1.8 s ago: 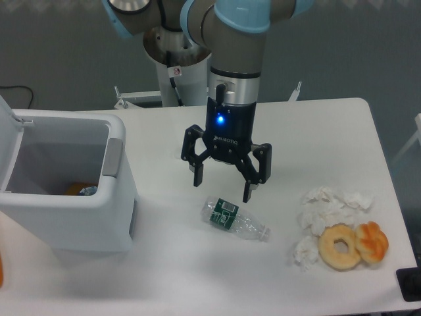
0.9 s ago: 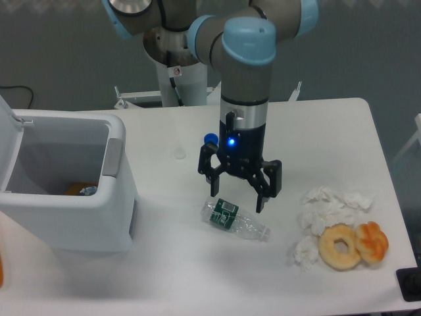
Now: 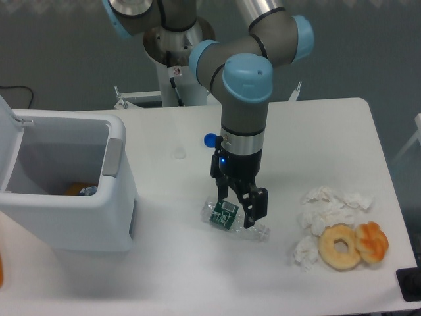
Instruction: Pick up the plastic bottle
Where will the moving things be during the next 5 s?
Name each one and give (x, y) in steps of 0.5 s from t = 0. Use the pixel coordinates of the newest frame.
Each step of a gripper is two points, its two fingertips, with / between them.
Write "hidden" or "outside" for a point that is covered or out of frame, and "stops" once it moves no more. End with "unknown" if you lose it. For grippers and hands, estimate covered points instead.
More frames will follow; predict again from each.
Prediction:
gripper: (245, 227)/(220, 201) (242, 218)/(234, 187) (223, 226)/(221, 194) (216, 222)/(215, 189) (214, 220)/(214, 188) (212, 224)/(212, 192) (212, 224)/(212, 192) (213, 224)/(212, 193) (213, 223)/(211, 196) (211, 223)/(208, 198) (211, 222)/(208, 199)

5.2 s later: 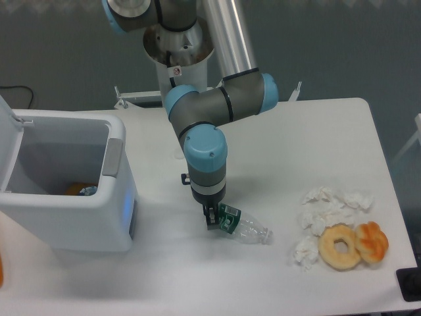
clear plastic bottle with green label: (237, 224) (236, 232) stops
gripper: (212, 224)/(209, 201) (217, 230)/(213, 206) (216, 228)/(211, 201) (213, 233)/(208, 200) (216, 239)/(208, 207) (217, 240)/(207, 208) (213, 238)/(204, 206) (212, 242)/(203, 210) (212, 246)/(204, 214) (213, 245)/(207, 213) (215, 243)/(211, 215)

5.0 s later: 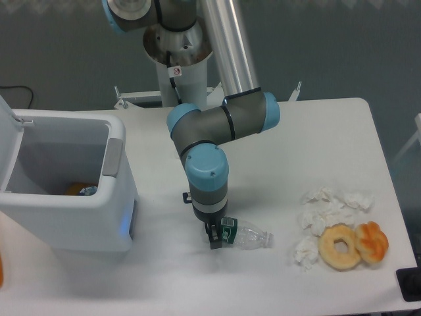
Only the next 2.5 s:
gripper: (215, 243)/(211, 215) (216, 241)/(212, 218) (218, 241)/(213, 217) (218, 238)/(211, 216) (224, 231)/(217, 210) (226, 230)/(216, 209)

